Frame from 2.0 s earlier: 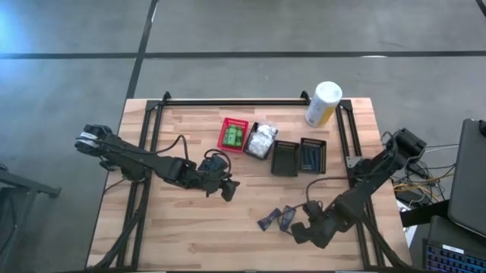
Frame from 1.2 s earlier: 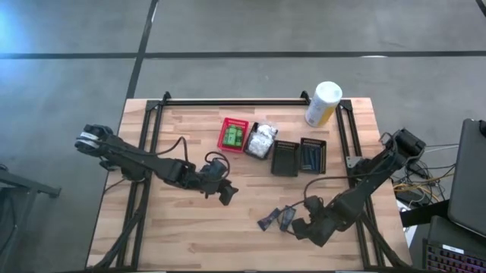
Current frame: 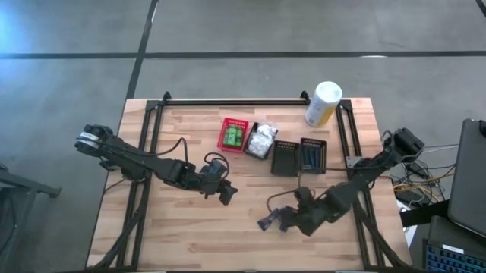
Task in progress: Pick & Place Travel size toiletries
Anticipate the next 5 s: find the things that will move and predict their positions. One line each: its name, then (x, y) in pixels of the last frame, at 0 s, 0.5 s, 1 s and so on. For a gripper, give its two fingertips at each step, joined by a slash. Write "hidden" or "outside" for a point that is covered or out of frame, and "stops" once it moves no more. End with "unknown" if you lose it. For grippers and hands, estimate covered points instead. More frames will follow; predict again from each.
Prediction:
dark toiletry tube: (288, 218) (288, 218) (288, 218) (288, 217) (288, 215) hidden hidden hidden hidden (280, 159) (280, 159)
robot's right gripper: (286, 219)/(296, 216) (282, 219)/(292, 216) (282, 229)/(294, 227) (281, 227)/(292, 226) (286, 225)/(291, 225) (284, 182)/(289, 182) (282, 159)/(287, 159) (277, 166)/(285, 165) (282, 215)/(282, 203) (280, 223)/(274, 209) (277, 219)/(274, 210)

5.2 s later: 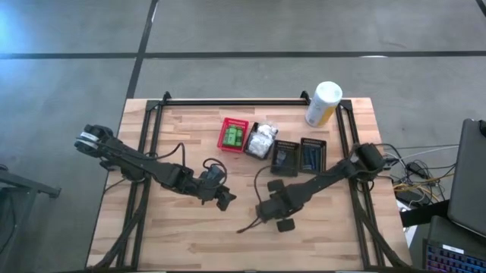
robot's left gripper: (229, 190)/(236, 197) (230, 190)/(236, 197) (230, 188)/(236, 196) (230, 189)/(236, 196) (230, 188)/(236, 195) (232, 185)/(237, 194) (216, 160)/(218, 169) (203, 159)/(202, 168) (199, 159)/(197, 168) (191, 153)/(191, 161) (192, 153)/(192, 162)
robot's right gripper: (276, 213)/(275, 208) (296, 188)/(300, 184) (292, 163)/(297, 164) (286, 161)/(293, 162) (277, 161)/(287, 158) (270, 183)/(274, 173) (291, 171)/(288, 160) (307, 168)/(301, 158) (311, 169)/(304, 160) (312, 169)/(305, 160) (310, 167)/(304, 156)

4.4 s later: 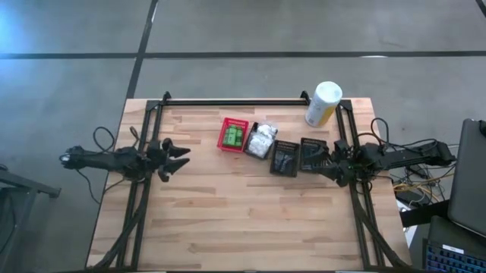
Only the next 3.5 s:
robot's right gripper: (312, 169)/(305, 160) (311, 167)/(304, 156) (311, 168)/(304, 156) (310, 167)/(304, 156) (310, 166)/(304, 157) (310, 166)/(304, 157) (309, 165)/(305, 158) (312, 159)/(309, 148)

